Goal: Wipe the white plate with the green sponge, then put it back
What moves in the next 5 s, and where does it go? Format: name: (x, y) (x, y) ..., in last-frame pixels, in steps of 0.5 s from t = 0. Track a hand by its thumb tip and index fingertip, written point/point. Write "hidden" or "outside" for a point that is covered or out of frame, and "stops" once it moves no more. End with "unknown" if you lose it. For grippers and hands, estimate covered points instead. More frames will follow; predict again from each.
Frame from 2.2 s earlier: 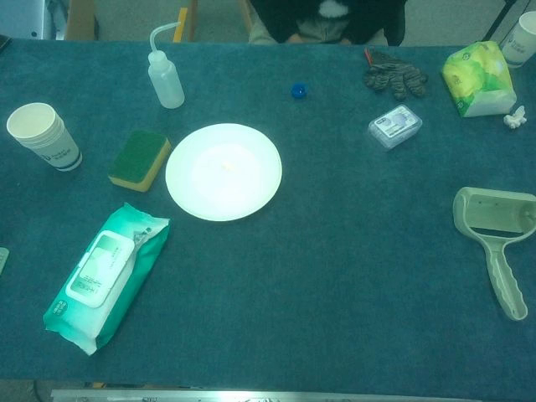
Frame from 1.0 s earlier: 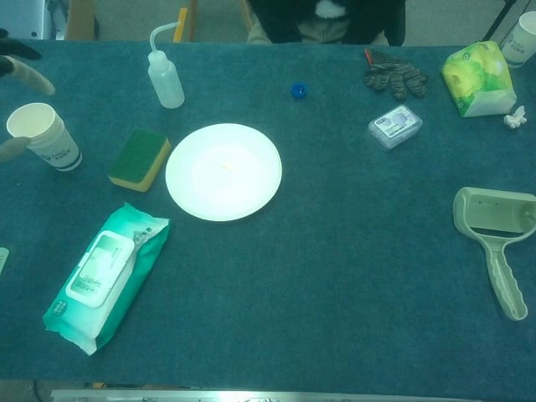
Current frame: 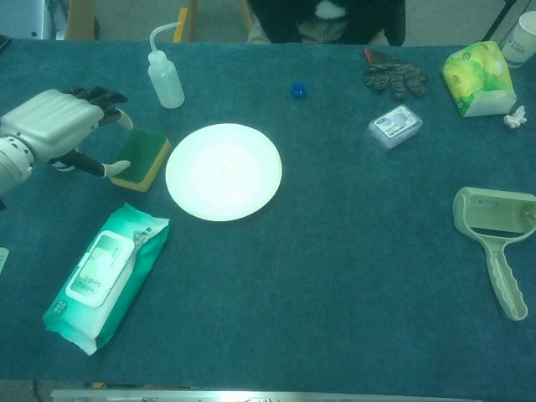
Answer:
green and yellow sponge: (140, 161) (140, 161) (140, 161) (140, 161) (135, 157) (126, 147) (125, 145) (129, 142) (139, 136) (167, 145) (199, 155)
five-fingered robot hand: (129, 163)/(131, 127) (135, 170)/(136, 127) (139, 175)/(141, 126) (145, 177)/(145, 128) (139, 178)/(140, 129) (118, 168)/(116, 121) (118, 165)/(110, 126) (123, 161)/(112, 124) (130, 157)/(122, 118) (153, 168)/(154, 122) (183, 175)/(190, 132)

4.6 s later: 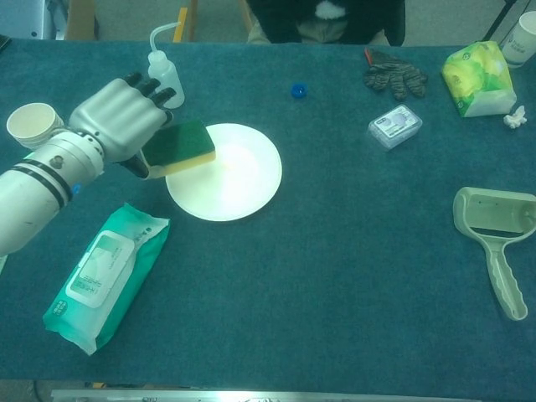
green and yellow sponge: (178, 149) (207, 157) (203, 159) (189, 155) (213, 160) (212, 163) (193, 159) (207, 162) (206, 162) (185, 157) (178, 151)
five-fingered robot hand: (162, 171)/(166, 126) (190, 177)/(198, 134) (187, 179)/(197, 137) (172, 174)/(183, 132) (196, 179)/(208, 137) (194, 182)/(209, 141) (175, 178)/(190, 137) (189, 180)/(204, 139) (188, 180)/(204, 140) (166, 176)/(184, 136) (159, 169)/(176, 129)

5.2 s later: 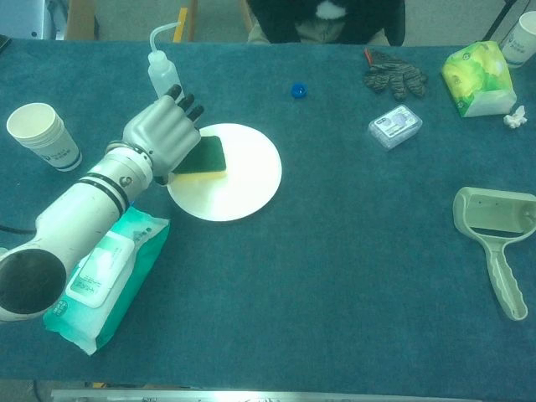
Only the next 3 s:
green and yellow sponge: (194, 158) (182, 156) (147, 144) (120, 147) (111, 158) stops
five-fingered robot hand: (175, 176)/(193, 137) (163, 174)/(180, 134) (128, 165)/(140, 121) (103, 168)/(110, 118) (92, 168)/(108, 107) (84, 144)/(95, 80) outside

